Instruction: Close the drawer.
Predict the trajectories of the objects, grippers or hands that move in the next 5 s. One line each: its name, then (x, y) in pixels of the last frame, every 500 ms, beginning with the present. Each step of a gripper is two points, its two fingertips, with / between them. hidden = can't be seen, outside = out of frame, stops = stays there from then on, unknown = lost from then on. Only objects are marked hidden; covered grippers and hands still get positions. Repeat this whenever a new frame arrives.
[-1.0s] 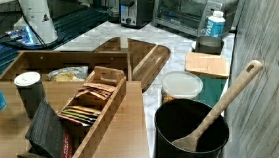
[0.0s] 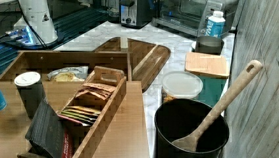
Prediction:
wooden drawer: (72, 71) (72, 71) (72, 71) (72, 71) (72, 71) (72, 71) (72, 71) (72, 71) (68, 81) (62, 94) (59, 101)
robot gripper: outside (136, 33)/(139, 32) (127, 36)/(129, 35) (117, 39)/(120, 39) (111, 45)/(114, 45) (104, 52)/(107, 51) (92, 57)/(94, 56) (79, 61)/(82, 60) (76, 70)/(79, 69) (76, 79)/(79, 78) (75, 85)/(79, 84)

